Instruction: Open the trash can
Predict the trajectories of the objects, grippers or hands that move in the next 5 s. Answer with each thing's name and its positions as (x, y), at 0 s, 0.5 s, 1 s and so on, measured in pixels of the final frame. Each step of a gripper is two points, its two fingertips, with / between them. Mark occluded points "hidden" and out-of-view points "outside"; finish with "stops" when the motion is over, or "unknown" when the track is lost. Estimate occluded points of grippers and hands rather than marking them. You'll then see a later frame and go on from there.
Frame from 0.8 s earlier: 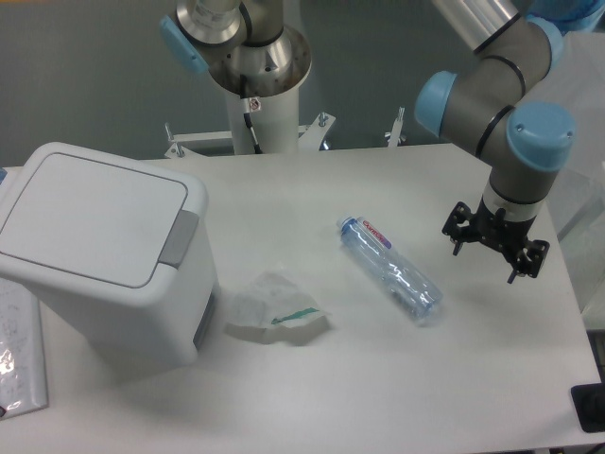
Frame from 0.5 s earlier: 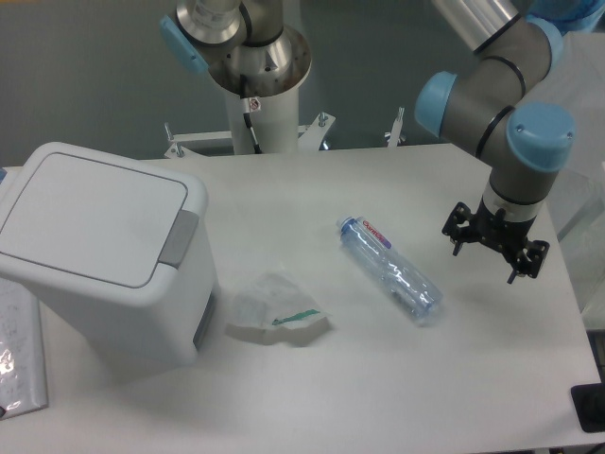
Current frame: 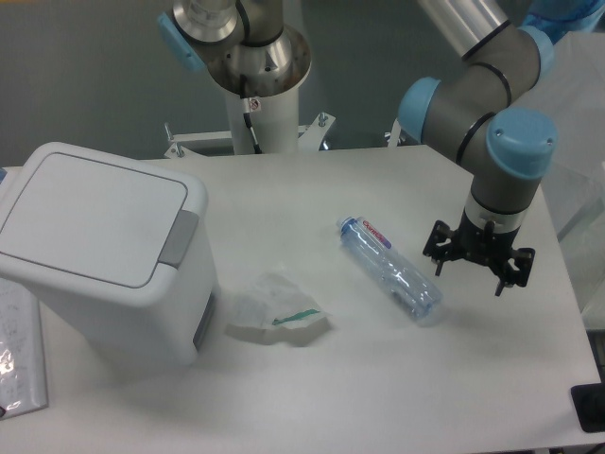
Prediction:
white trash can lid: (92, 219) (92, 219) (92, 219) (92, 219) (92, 219) (92, 219) (67, 198) (27, 169) (17, 165) stops
gripper: (493, 289)/(439, 269) (463, 309)/(402, 304) (371, 305)/(303, 301) (275, 267)/(204, 255) (249, 239)/(179, 225) (258, 258)/(189, 246) (259, 261)/(191, 249) (259, 260)/(191, 249) (346, 252)/(274, 246) (443, 278)/(375, 271) (482, 275)/(421, 256)

